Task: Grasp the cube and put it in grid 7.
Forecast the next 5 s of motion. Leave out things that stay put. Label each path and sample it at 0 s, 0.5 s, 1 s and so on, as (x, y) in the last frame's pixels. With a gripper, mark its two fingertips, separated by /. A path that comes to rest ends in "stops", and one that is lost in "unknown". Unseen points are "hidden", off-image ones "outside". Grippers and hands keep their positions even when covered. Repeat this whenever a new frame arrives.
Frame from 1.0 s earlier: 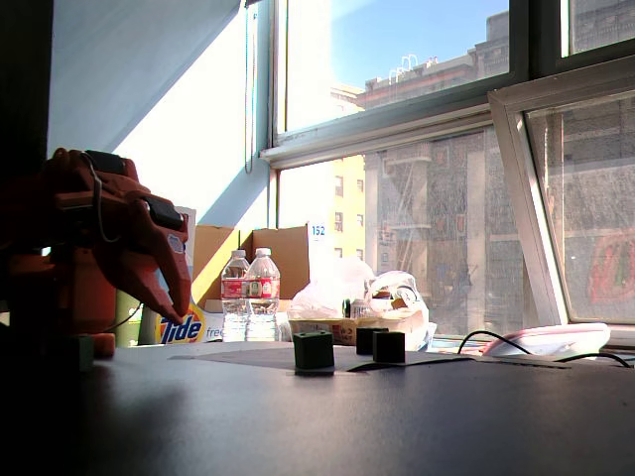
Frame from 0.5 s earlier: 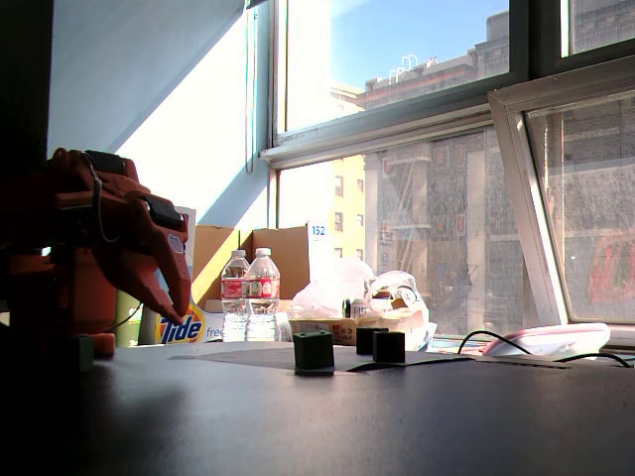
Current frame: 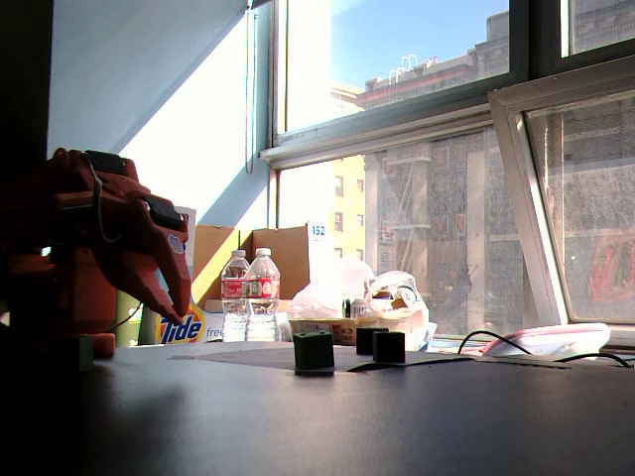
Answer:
green cube: (72, 354) (72, 354) (72, 354) (72, 354) (72, 354) (72, 354) (78, 348) (91, 332) (183, 273) (292, 285) (305, 304)
orange robot gripper: (179, 324)/(185, 316) (179, 324)/(185, 316) (179, 324)/(185, 316) (153, 317)/(160, 307) (108, 254)/(134, 242) (41, 304)/(113, 294) (33, 342)/(105, 331) (60, 333)/(110, 325) (166, 270)/(200, 267) (294, 285)/(306, 280) (307, 304)/(319, 297)

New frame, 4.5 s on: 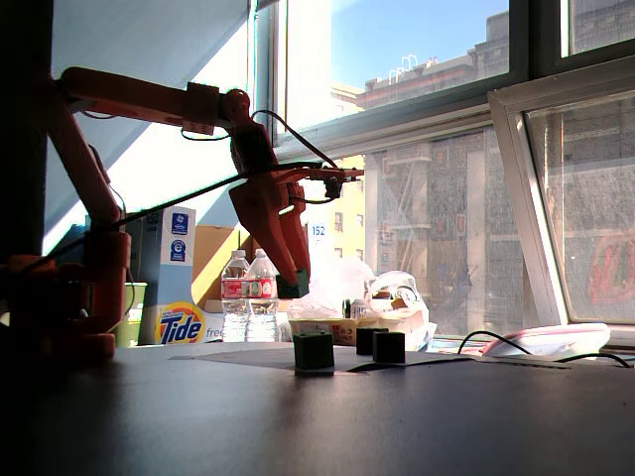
green cube: (292, 285) (305, 304) (319, 323) (333, 338) stops
orange robot gripper: (294, 285)/(306, 280) (307, 304)/(319, 297) (321, 323)/(333, 314) (326, 332)/(343, 321) (321, 257)/(348, 239) (226, 232)/(232, 224) (176, 299)/(181, 291) (172, 328)/(176, 319) stops

